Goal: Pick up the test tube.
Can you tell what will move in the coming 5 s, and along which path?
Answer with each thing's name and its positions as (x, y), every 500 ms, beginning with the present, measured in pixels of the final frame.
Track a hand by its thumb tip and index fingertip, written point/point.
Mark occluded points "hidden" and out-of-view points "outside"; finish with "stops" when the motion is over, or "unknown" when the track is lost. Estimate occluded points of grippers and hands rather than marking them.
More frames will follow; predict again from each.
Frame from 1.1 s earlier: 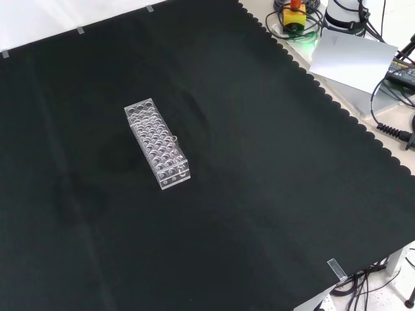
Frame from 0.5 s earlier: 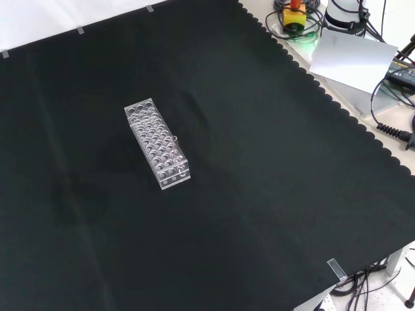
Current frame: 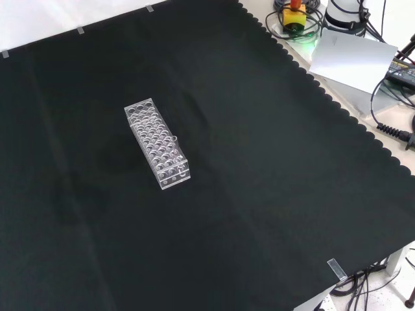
five-fingered robot hand: outside outside (191, 23)/(135, 14) (180, 60)/(127, 60) (177, 85)/(130, 91) (177, 109)/(136, 119) (185, 124)/(151, 137) (196, 132)/(164, 148) (199, 135)/(166, 152) (197, 139)/(165, 155) (193, 141)/(163, 157)

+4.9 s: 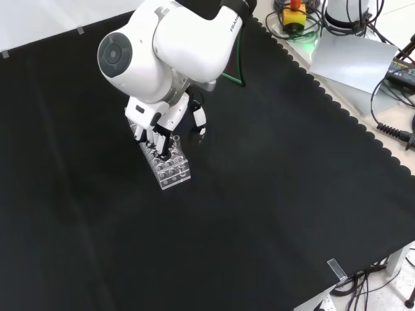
clear glass test tube: (180, 156) (180, 156) (180, 156) (180, 156) (180, 156) (179, 156) (178, 156) (174, 154) (171, 148) (166, 137) (158, 122)
five-fingered robot hand: (195, 141)/(165, 157) (185, 142)/(158, 154) (189, 141)/(160, 154) (194, 141)/(167, 153) (194, 144)/(168, 154) (189, 147)/(169, 153) (185, 148)/(169, 152) (182, 146)/(164, 149) (178, 139)/(160, 142) (171, 128)/(153, 131) (165, 113)/(147, 113)

